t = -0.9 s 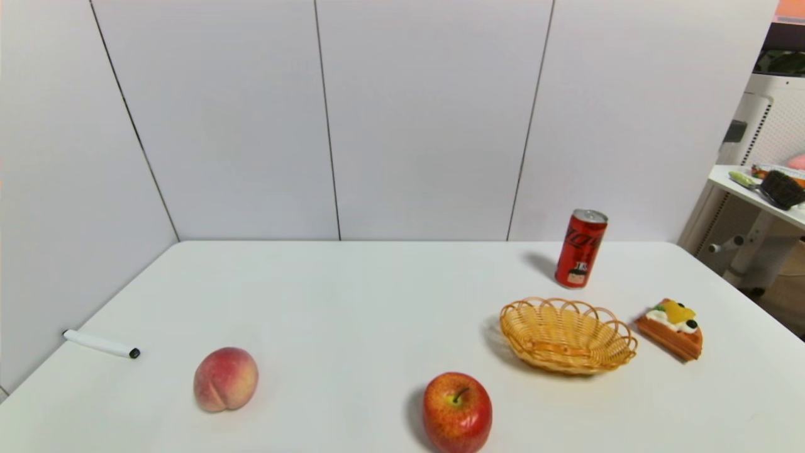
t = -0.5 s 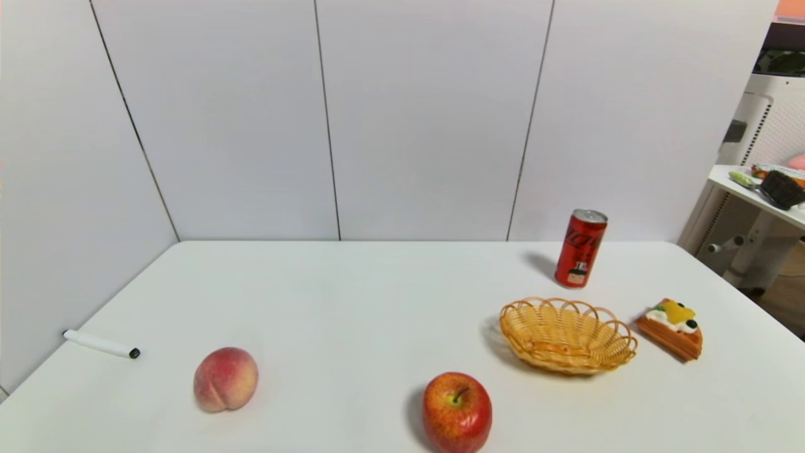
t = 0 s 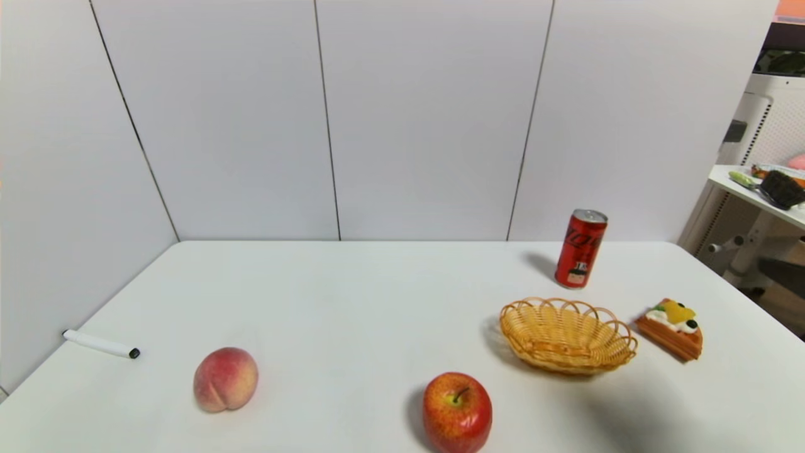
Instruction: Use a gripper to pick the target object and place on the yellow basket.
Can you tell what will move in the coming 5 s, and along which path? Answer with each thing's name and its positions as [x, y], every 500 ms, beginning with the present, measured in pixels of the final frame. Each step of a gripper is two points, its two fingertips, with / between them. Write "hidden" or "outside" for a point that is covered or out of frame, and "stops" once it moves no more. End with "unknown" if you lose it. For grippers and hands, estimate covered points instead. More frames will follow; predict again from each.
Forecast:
red soda can: [580, 249] [580, 249] [580, 249] [579, 249] [578, 248] [577, 245] [584, 238] [591, 232] [604, 234] [616, 268] [610, 285]
black robot gripper: [758, 263]/[761, 260] [609, 194]/[613, 192] [557, 224]/[566, 213] [553, 239]/[566, 220] [553, 240]/[568, 225] [555, 240]/[570, 228] [562, 236]/[575, 225] [570, 232]/[580, 221] [580, 238]/[592, 223] [590, 275]/[601, 254] [589, 297]/[600, 269]

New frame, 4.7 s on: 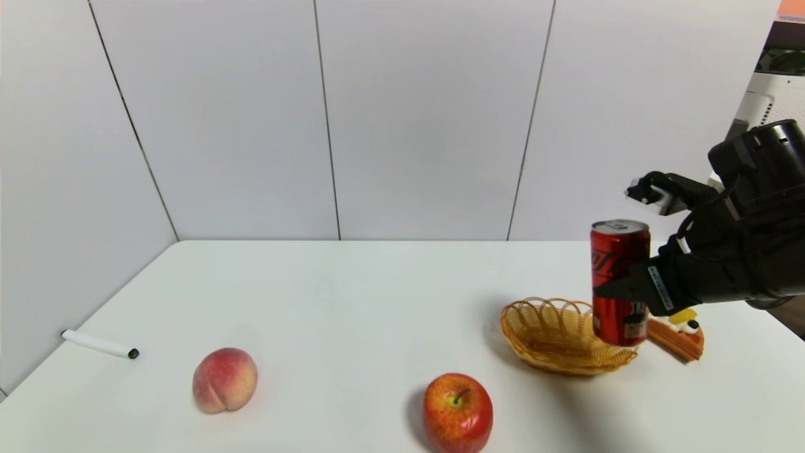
red soda can: [620, 283] [605, 286] [591, 289] [584, 298] [581, 309] [579, 321] stops
yellow wicker basket: [567, 336] [567, 336] [567, 336] [570, 337] [575, 337] [580, 338] [586, 340] stops
black robot gripper: [594, 291]/[604, 268] [587, 300]/[598, 270] [580, 309]/[592, 272] [578, 319]/[587, 280] [578, 330]/[583, 290] [579, 341]/[579, 301] [579, 331]/[583, 280] [605, 321]/[624, 261] [720, 371]/[763, 326] [770, 430]/[804, 396] outside

